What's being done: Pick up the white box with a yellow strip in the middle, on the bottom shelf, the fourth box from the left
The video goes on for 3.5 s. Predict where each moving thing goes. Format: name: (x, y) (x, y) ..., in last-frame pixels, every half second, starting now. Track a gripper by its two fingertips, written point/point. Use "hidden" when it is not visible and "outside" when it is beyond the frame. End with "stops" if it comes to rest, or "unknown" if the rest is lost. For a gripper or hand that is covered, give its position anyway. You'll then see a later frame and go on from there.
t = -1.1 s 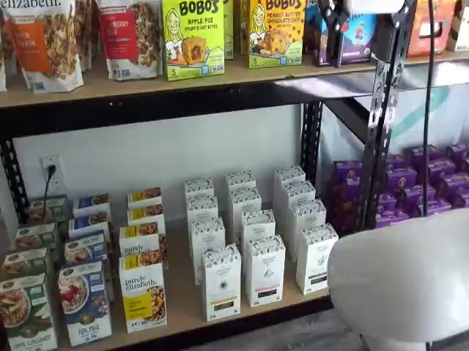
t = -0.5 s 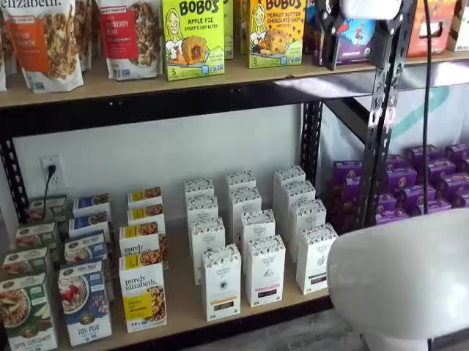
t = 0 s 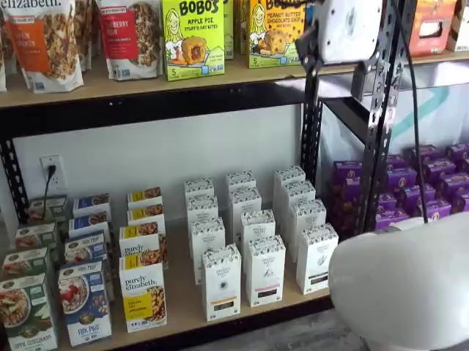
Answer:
gripper: (312, 100)/(354, 96) (296, 149)/(335, 138) (270, 180)/(307, 171) (255, 194)/(288, 186) (245, 202)/(277, 194) (233, 220)/(264, 213) (224, 237)/(253, 231) (217, 248)/(245, 243)

